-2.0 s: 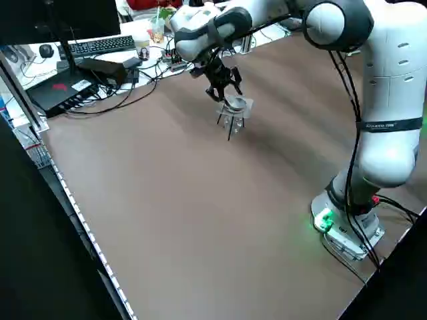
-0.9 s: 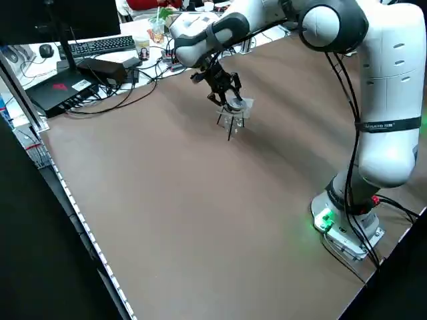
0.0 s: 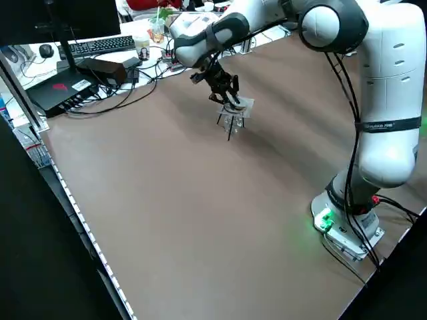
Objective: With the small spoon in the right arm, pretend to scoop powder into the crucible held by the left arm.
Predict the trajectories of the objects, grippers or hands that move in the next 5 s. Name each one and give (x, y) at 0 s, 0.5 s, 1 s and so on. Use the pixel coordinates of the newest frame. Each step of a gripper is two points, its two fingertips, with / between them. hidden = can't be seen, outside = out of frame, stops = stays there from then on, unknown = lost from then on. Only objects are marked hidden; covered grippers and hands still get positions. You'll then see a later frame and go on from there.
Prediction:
small white crucible: (237, 103) (240, 102) (253, 88) (266, 72) (279, 62) (291, 56) (302, 51) (300, 53) (299, 54) stops
small white spoon: (356, 53) (356, 53) (356, 53) (356, 53) (352, 55) (345, 58) (339, 62) (336, 69) (332, 77) (330, 77) (327, 66)
left gripper: (234, 108)/(239, 103) (234, 106)/(237, 103) (247, 92)/(250, 89) (261, 77)/(263, 74) (274, 67)/(276, 64) (286, 61)/(289, 58) (297, 56)/(299, 54) (296, 57)/(298, 55) (294, 59)/(296, 56) stops
right gripper: outside outside outside (360, 53)/(358, 51) (358, 56)/(356, 53) (353, 60)/(351, 57) (348, 64)/(347, 62) (344, 71)/(343, 68) (341, 78)/(340, 75) (337, 79)/(338, 76) (335, 68)/(335, 65)

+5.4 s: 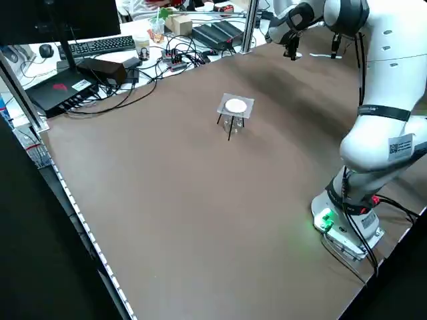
small white crucible: (297, 55) (301, 56) (303, 56) (303, 55) (303, 55) (304, 53) (304, 52) (301, 50) (296, 48) (285, 47) (258, 49)
small white spoon: (326, 56) (327, 50) (327, 46) (324, 47) (320, 47) (319, 43) (318, 39) (316, 35) (318, 36) (328, 41) (342, 44)
left gripper: (292, 60)/(294, 57) (296, 61)/(298, 58) (299, 61)/(301, 58) (299, 60)/(301, 57) (299, 59)/(301, 57) (299, 58)/(301, 55) (300, 57)/(302, 54) (297, 55)/(299, 52) (292, 53)/(294, 51) (281, 52)/(283, 50) (252, 55)/(254, 51)
right gripper: (333, 59)/(334, 56) (335, 52)/(336, 50) (335, 49)/(335, 46) (331, 49)/(331, 46) (328, 49)/(328, 47) (326, 44)/(326, 42) (324, 39)/(324, 37) (325, 36)/(324, 34) (327, 37)/(327, 34) (335, 42)/(335, 39) (351, 45)/(351, 42)

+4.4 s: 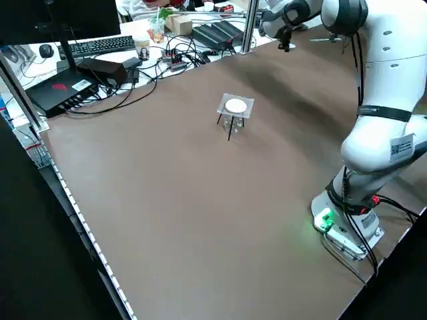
small white crucible: (290, 47) (263, 49) (253, 62) (247, 78) (241, 94) (241, 98) (241, 100) (239, 101) stops
small white spoon: (326, 40) (339, 43) (345, 47) (350, 51) (355, 54) stops
left gripper: (286, 52)/(288, 49) (258, 54)/(260, 51) (247, 68)/(249, 64) (242, 84)/(244, 80) (236, 100)/(238, 96) (235, 104)/(237, 101) (236, 106)/(238, 103) (229, 104)/(237, 94) (222, 103)/(236, 85) (227, 72)/(238, 60) (233, 37)/(240, 32)
right gripper: (332, 41)/(332, 39) (348, 44)/(348, 41) (354, 47)/(353, 45) (358, 51)/(355, 48) (361, 54)/(358, 51) (362, 54)/(358, 50) (363, 53)/(357, 49) outside outside outside outside

